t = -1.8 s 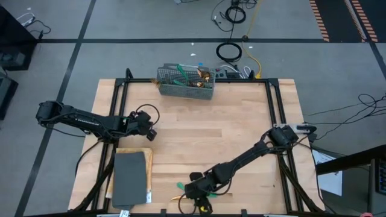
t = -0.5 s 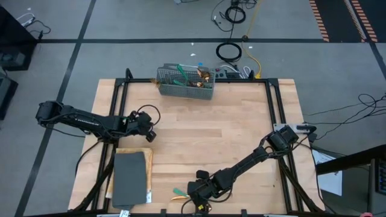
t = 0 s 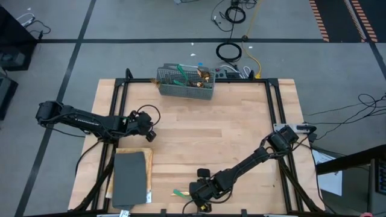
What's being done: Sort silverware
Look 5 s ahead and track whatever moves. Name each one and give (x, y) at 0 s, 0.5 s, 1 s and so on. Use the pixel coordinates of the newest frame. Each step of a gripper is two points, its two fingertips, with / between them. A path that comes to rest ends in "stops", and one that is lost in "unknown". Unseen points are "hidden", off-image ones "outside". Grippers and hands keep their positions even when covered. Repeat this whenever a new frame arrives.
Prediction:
gold knife with green handle: (195, 193) (202, 187) (202, 170) (202, 159) (201, 158) (200, 158) (200, 158) (200, 159) (199, 149) hidden hidden
robot's right gripper: (200, 194)/(200, 189) (209, 186)/(209, 184) (207, 171)/(207, 171) (206, 158)/(206, 158) (205, 155)/(205, 155) (205, 159)/(204, 154) (204, 159)/(202, 153) (203, 157)/(203, 157) (198, 149)/(198, 149) (195, 132)/(195, 132) (199, 131)/(198, 129)

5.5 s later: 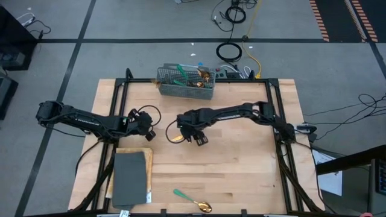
gold knife with green handle: (191, 133) (189, 133) (190, 132) (194, 124) (200, 96) (207, 75) (210, 71) (209, 75) hidden hidden (212, 72)
robot's right gripper: (194, 133)/(191, 127) (198, 133)/(196, 129) (198, 132)/(198, 132) (201, 125)/(201, 125) (206, 95)/(206, 95) (213, 69)/(213, 69) (215, 67)/(215, 67) (213, 69)/(213, 69) (209, 69)/(209, 69) (227, 66)/(230, 63) (215, 69)/(221, 66)

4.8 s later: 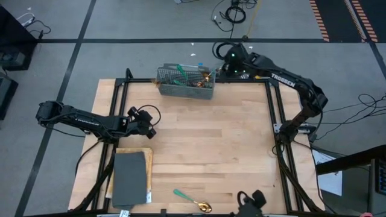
gray mesh cutlery basket: (186, 82) (186, 82) (186, 82) (186, 82) (186, 82) (188, 82) (191, 83) (192, 81) (193, 80) stops
robot's right gripper: (222, 72)/(228, 68) (214, 65)/(221, 63) (218, 68)/(225, 65) (215, 61)/(222, 59) (211, 67)/(218, 66) (211, 63)/(212, 63) (206, 65)/(206, 65) (201, 65)/(201, 65) (206, 60)/(206, 59) (209, 56)/(210, 56) (206, 59)/(206, 59)

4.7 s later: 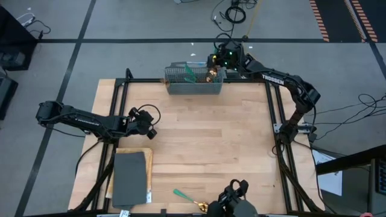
gold knife with green handle: (213, 64) (205, 69) (201, 74) (194, 74) stops
gold spoon with green handle: (194, 201) (194, 201) (194, 201) (194, 201) (194, 201) (194, 201) (194, 200) (197, 189) (206, 156) (214, 110) (222, 74)
robot's left gripper: (153, 119)/(153, 119) (153, 119)/(153, 119) (153, 119)/(153, 119) (153, 119)/(153, 119) (155, 120)/(155, 121) (155, 121)/(156, 121) (156, 123)/(156, 123) (156, 126)/(157, 126) (156, 125)/(156, 126) (155, 124)/(155, 125) (154, 121)/(154, 121)
robot's right gripper: (210, 55)/(210, 55) (203, 64)/(203, 64) (199, 70)/(200, 69) (196, 75)/(198, 69) (198, 148)/(197, 141) (191, 187)/(190, 180) (184, 202)/(184, 194) (197, 190)/(197, 187) (209, 156)/(209, 156) (208, 110)/(208, 110) (219, 70)/(219, 70)

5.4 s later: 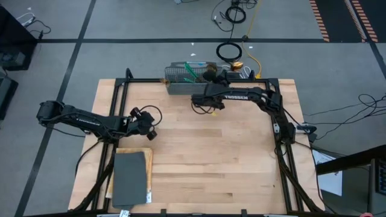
gold spoon with green handle: (226, 71) (229, 72) (229, 71) (226, 73) (222, 75) hidden hidden (211, 81) stops
robot's left gripper: (154, 120)/(154, 120) (154, 118)/(154, 119) (153, 116)/(153, 117) (153, 116)/(153, 116) (153, 116)/(153, 116) (153, 116)/(153, 116) (154, 116)/(154, 116) (163, 115)/(163, 116) (136, 108)/(136, 108) (135, 115)/(135, 115) (147, 126)/(147, 126)
robot's right gripper: (226, 70)/(226, 70) (229, 70)/(229, 70) (230, 70)/(229, 70) (228, 74)/(227, 73) (227, 76)/(223, 73) (225, 73)/(220, 68) (223, 65)/(222, 58) (245, 83)/(247, 75) (270, 86)/(273, 80) (251, 109)/(252, 104) (248, 118)/(248, 112)

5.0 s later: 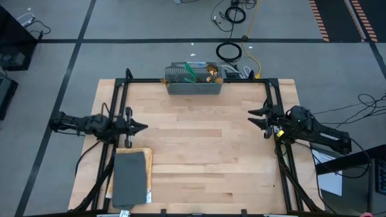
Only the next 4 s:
robot's right gripper: (248, 118)/(248, 112) (242, 129)/(242, 123) stops

